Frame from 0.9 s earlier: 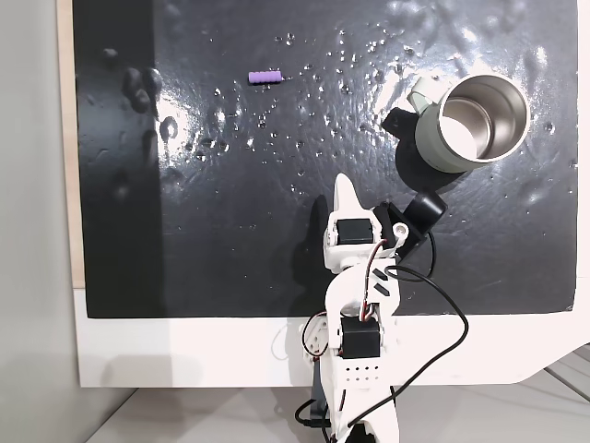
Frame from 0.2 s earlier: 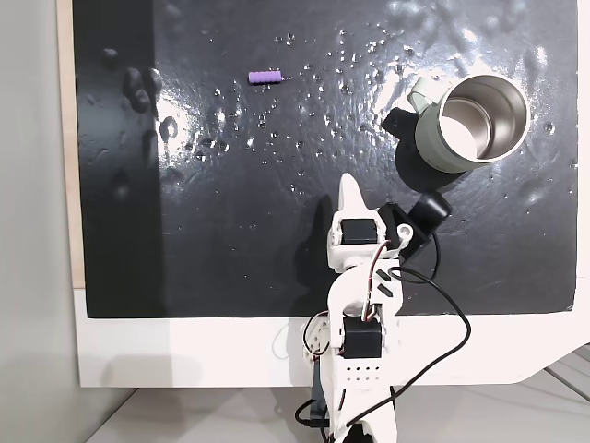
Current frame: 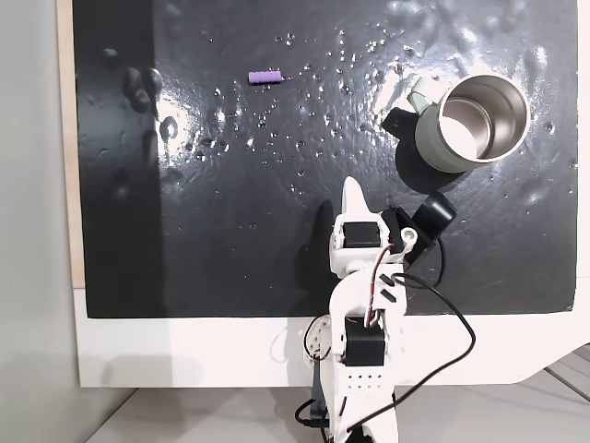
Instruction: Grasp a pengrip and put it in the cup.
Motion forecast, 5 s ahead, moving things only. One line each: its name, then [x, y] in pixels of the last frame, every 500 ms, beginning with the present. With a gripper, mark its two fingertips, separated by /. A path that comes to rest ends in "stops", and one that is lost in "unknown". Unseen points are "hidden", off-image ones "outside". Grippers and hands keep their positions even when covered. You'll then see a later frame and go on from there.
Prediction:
purple pen grip: [265, 78] [265, 78] [265, 78] hidden hidden hidden hidden hidden hidden hidden [466, 121]
gripper: [356, 181]/[356, 181] [329, 149]/[330, 142] [295, 114]/[302, 61] [287, 80]/[291, 39] [270, 89]/[271, 55] [267, 95]/[267, 66] [267, 94]/[267, 92] [259, 57]/[259, 55] [321, 76]/[322, 74] [455, 114]/[456, 112] [498, 126]/[515, 105]

